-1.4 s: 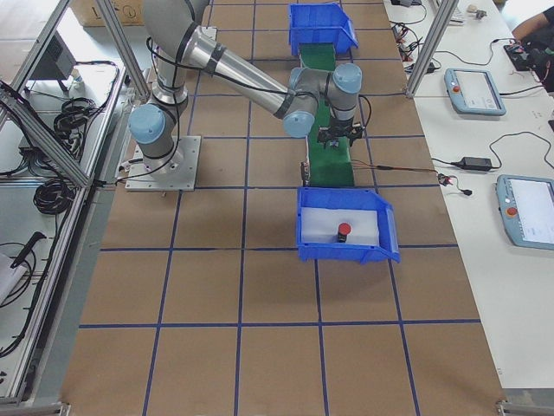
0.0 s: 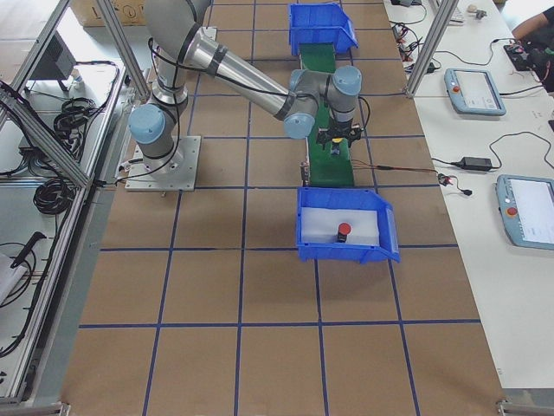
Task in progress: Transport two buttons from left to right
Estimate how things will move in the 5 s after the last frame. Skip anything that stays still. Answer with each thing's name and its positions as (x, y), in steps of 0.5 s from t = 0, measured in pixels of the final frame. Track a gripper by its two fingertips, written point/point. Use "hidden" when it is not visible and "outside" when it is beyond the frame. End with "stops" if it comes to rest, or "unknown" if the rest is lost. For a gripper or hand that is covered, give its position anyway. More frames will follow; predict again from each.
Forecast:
yellow push button: (336, 146) (340, 146) (344, 147) (345, 168) (345, 194) (345, 212) stops
robot's right gripper: (324, 149)/(348, 147) (327, 150)/(348, 148) (337, 150)/(346, 149) (345, 179)/(357, 179) (341, 203)/(353, 203) (338, 214)/(348, 214) (336, 215)/(347, 215) (325, 203)/(352, 205) (309, 139)/(335, 152) (310, 98)/(326, 117) (311, 69)/(316, 87)

